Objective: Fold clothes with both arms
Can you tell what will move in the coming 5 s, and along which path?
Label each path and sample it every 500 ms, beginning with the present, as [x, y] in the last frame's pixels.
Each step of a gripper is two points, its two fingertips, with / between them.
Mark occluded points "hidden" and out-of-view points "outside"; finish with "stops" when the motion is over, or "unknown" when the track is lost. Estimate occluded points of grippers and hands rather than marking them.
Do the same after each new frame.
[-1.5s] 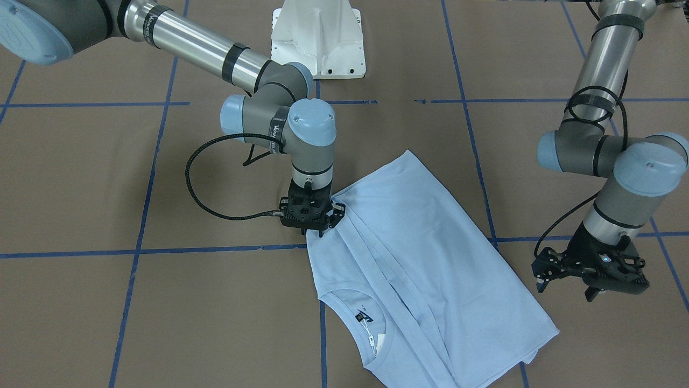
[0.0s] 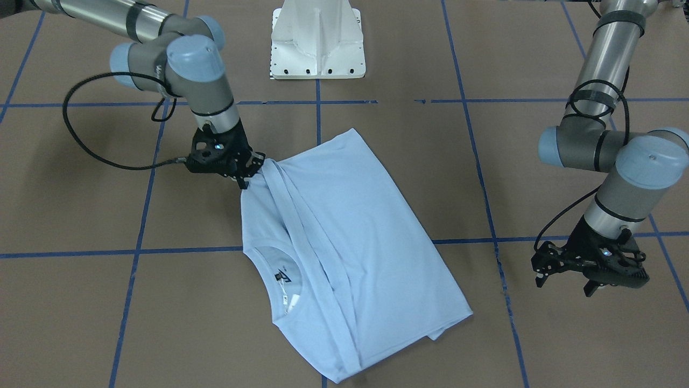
light blue T-shirt: [342, 258] [330, 240] [317, 223] [305, 205] stops
robot's right gripper: [245, 186]/[245, 186] [242, 126]/[241, 126] [252, 108]/[251, 108] [267, 102]/[244, 104] [279, 94]/[254, 101] [279, 94]/[262, 100] [280, 92]/[273, 95] [278, 96]/[278, 96] [270, 98]/[270, 98] [251, 83]/[251, 83] [257, 79]/[249, 79]

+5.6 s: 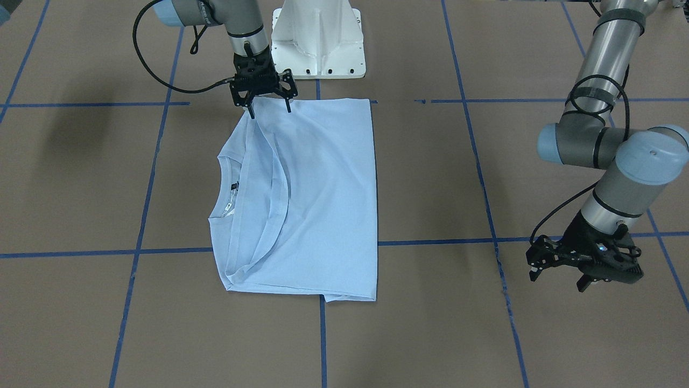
robot's left gripper: [576, 289]/[532, 279] [575, 288]/[531, 278] [574, 288]/[530, 278] [574, 288]/[530, 278] [574, 288]/[530, 278] [574, 288]/[530, 278] [559, 274]/[518, 264] [484, 192]/[451, 183] [419, 138]/[391, 131] [388, 114]/[364, 109] [379, 109]/[357, 106]
robot's right gripper: [288, 112]/[255, 118] [278, 133]/[257, 137] [273, 136]/[262, 138] [266, 137]/[266, 137] [244, 130]/[244, 130] [244, 128]/[237, 128] [266, 128]/[235, 131] [271, 123]/[237, 128] stops

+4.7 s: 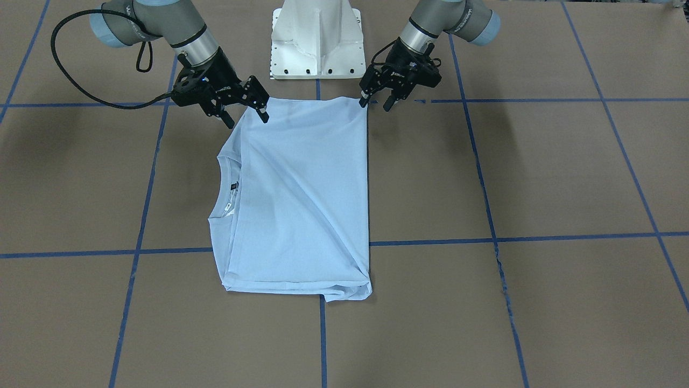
robot's left gripper: [384, 111]/[361, 107] [376, 108]/[354, 105] [370, 108]/[351, 106] [368, 108]/[351, 106] [364, 107]/[348, 104] [353, 104]/[352, 104] stops
robot's right gripper: [266, 122]/[234, 127] [266, 122]/[234, 128] [265, 123]/[234, 128] [265, 123]/[234, 128] [265, 123]/[234, 128] [262, 125]/[231, 129] [259, 123]/[231, 120] [261, 114]/[236, 105] [265, 114]/[242, 106] [265, 116]/[244, 109] [268, 119]/[248, 112]

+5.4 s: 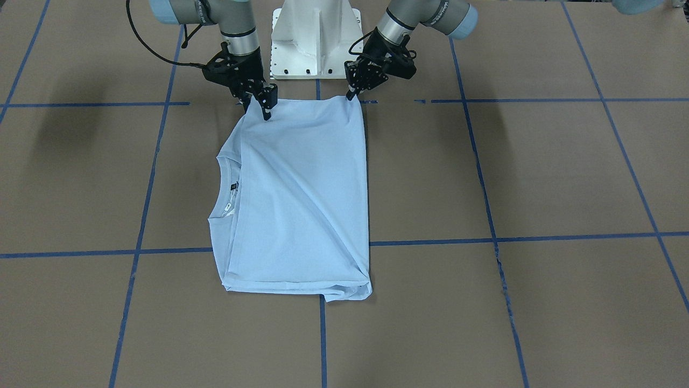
light blue T-shirt: [299, 203] [302, 193] [305, 184] [308, 166] [312, 132] [314, 151] [315, 169] [316, 176] stops
robot's left gripper: [349, 100]/[349, 100] [349, 100]/[349, 100] [348, 91]/[347, 90] [360, 50]/[359, 49] [367, 19]/[367, 19] [373, 65]/[372, 64] [378, 112]/[377, 112] [383, 154]/[382, 154] [387, 180]/[386, 180] [388, 194]/[387, 194] [394, 195]/[379, 194]
robot's right gripper: [268, 119]/[249, 113] [260, 118]/[258, 118] [261, 116]/[260, 115] [261, 89]/[259, 89] [253, 57]/[252, 56] [263, 92]/[262, 92] [260, 138]/[258, 137] [261, 172]/[260, 171] [267, 188]/[265, 188] [268, 198]/[266, 198] [271, 204]/[260, 201]

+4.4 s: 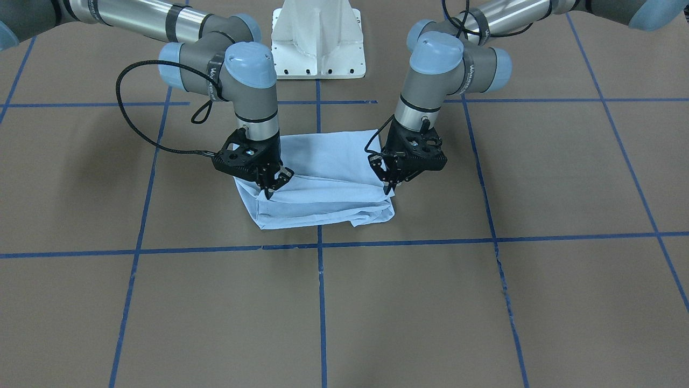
robot's left gripper: [388, 193]/[387, 193] [389, 195]/[383, 195] [410, 192]/[374, 187] [412, 192]/[375, 186] [412, 192]/[374, 186] [412, 192]/[374, 185] [410, 189]/[373, 182] [411, 188]/[373, 180] [407, 196]/[370, 192] [392, 206]/[356, 204] [392, 208]/[356, 206]
robot's right gripper: [268, 197]/[267, 196] [267, 202]/[264, 201] [293, 196]/[260, 191] [308, 173]/[272, 173] [305, 178]/[269, 178] [300, 186]/[263, 187] [286, 209]/[247, 209] [272, 257]/[229, 255] [256, 277]/[208, 278] stops

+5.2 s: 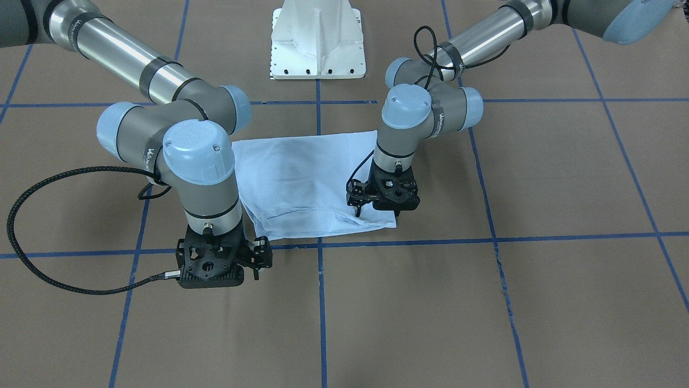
robot's left gripper: [394, 215]/[359, 215] [412, 235]/[375, 238] [425, 239]/[386, 241] [486, 218]/[441, 214] [614, 187]/[559, 177] outside outside outside outside stops
robot's right gripper: [255, 276]/[207, 278] [255, 275]/[207, 278] [248, 271]/[201, 274] [174, 278]/[123, 285] [16, 269]/outside outside outside outside stops

